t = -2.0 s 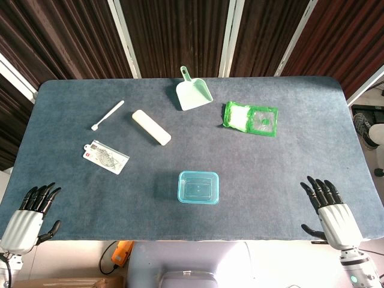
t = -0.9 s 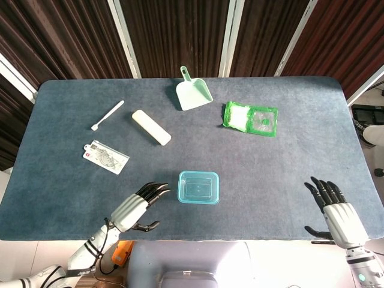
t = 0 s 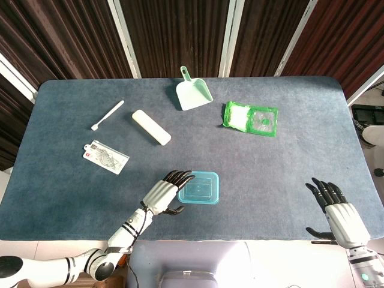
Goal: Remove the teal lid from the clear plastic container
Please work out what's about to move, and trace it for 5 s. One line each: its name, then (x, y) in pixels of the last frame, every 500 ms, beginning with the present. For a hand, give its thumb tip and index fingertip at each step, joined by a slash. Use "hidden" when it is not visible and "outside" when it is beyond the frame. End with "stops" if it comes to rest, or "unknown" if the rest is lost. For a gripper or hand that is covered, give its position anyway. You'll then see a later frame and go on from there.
teal plastic lid: (199, 187) (199, 187) (200, 185) (200, 185) (201, 184) (202, 183) (203, 187) (201, 200) (200, 202) stops
clear plastic container: (199, 188) (199, 188) (200, 185) (200, 185) (201, 185) (202, 184) (203, 187) (201, 200) (200, 202) stops
left robot hand: (184, 207)/(195, 176) (186, 204)/(196, 173) (187, 200)/(196, 169) (188, 201)/(199, 171) (191, 200)/(203, 171) (193, 199)/(205, 171) (194, 202)/(206, 174) (190, 216)/(204, 187) (189, 218)/(203, 189) stops
right robot hand: (306, 229)/(306, 184) (308, 228)/(308, 184) (307, 229)/(306, 185) (307, 230)/(306, 185) (307, 232)/(305, 187) (307, 232)/(306, 187) (306, 233)/(304, 188) (285, 232)/(275, 190) (248, 232)/(235, 208) (228, 227)/(218, 214) (220, 223)/(212, 211)

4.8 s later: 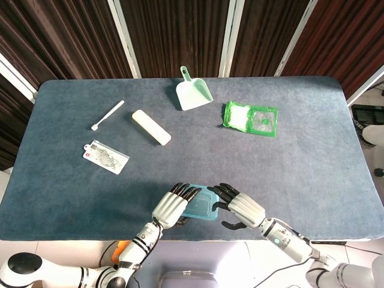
right robot hand: (222, 223)/(213, 210) (216, 223)/(209, 213) (213, 222)/(207, 213) (211, 222)/(206, 213) (211, 221)/(206, 212) (211, 220)/(206, 211) (212, 220)/(206, 211) (212, 220)/(206, 211) (212, 219)/(207, 209) (212, 218)/(207, 208) (212, 217)/(207, 206)

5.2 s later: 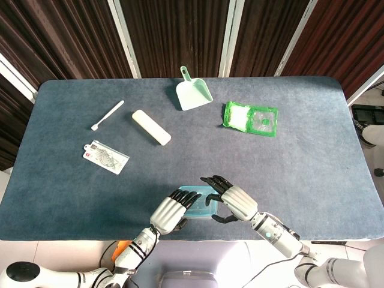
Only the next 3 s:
teal plastic lid: (198, 202) (198, 203) (198, 203) (200, 197) (208, 178) (238, 176) (241, 187)
left robot hand: (187, 219)/(201, 194) (186, 221)/(201, 196) (188, 223)/(202, 198) (188, 221)/(202, 195) (168, 205)/(178, 177) (141, 202)/(148, 172) (124, 208)/(132, 178)
right robot hand: (212, 216)/(207, 205) (210, 214)/(205, 205) (206, 214)/(206, 209) (209, 209)/(208, 203) (220, 188)/(221, 183) (246, 185)/(246, 181) (259, 210)/(240, 177)

